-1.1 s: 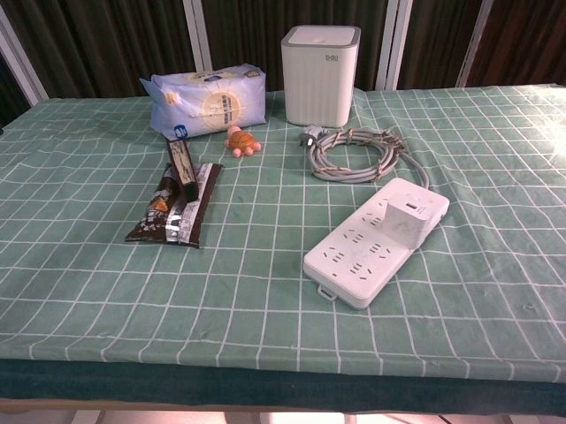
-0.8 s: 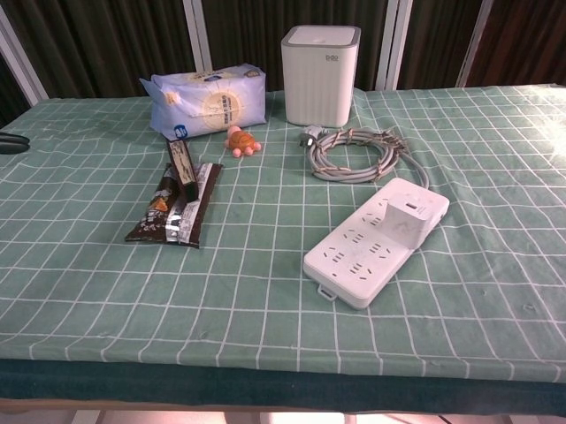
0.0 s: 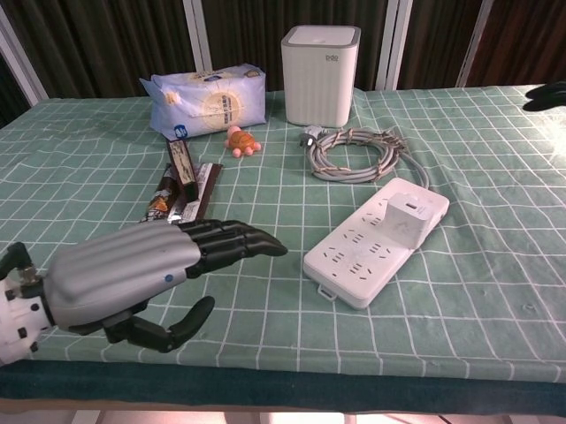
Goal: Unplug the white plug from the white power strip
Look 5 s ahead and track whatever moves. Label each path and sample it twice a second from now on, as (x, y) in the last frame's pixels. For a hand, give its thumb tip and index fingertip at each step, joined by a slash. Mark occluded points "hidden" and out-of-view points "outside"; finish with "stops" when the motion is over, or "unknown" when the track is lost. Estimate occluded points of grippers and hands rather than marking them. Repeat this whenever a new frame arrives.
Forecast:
left robot hand: (211, 299)/(287, 252) (272, 290)/(337, 253) (303, 291)/(364, 258) (318, 299)/(377, 268) (318, 307)/(375, 276) (316, 313)/(374, 282) (316, 316)/(376, 286) (318, 318)/(378, 287) stops
right robot hand: (564, 208)/(523, 108) (498, 233)/(427, 136) (459, 240)/(391, 152) (437, 253)/(369, 170) (425, 259)/(357, 178) (425, 257)/(359, 186) (422, 248)/(375, 207) (419, 248)/(375, 214) (416, 248)/(381, 224) stops

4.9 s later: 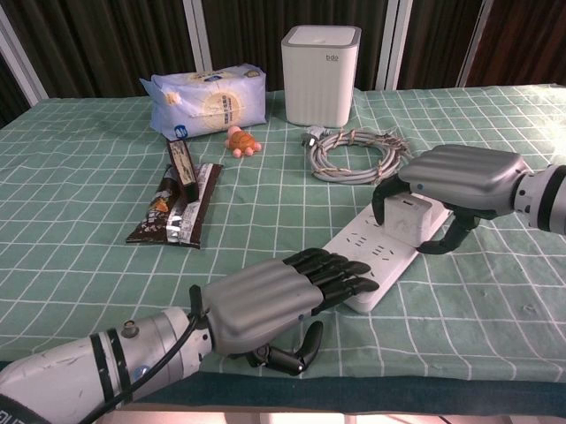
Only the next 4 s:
white plug adapter: (408, 221) (408, 217) (406, 208) (409, 192) (481, 209) (529, 242) (503, 266) stops
left robot hand: (319, 322)/(379, 286) (320, 322)/(380, 286) (322, 323)/(382, 286) (325, 324)/(386, 290) (315, 309)/(376, 279) (298, 275)/(357, 239) (251, 235)/(302, 185) (161, 189)/(212, 134) outside
right robot hand: (417, 248)/(380, 223) (417, 246)/(380, 221) (416, 238)/(378, 209) (414, 224)/(378, 192) (494, 240)/(450, 210) (557, 263)/(500, 228) (564, 267)/(486, 193) outside outside

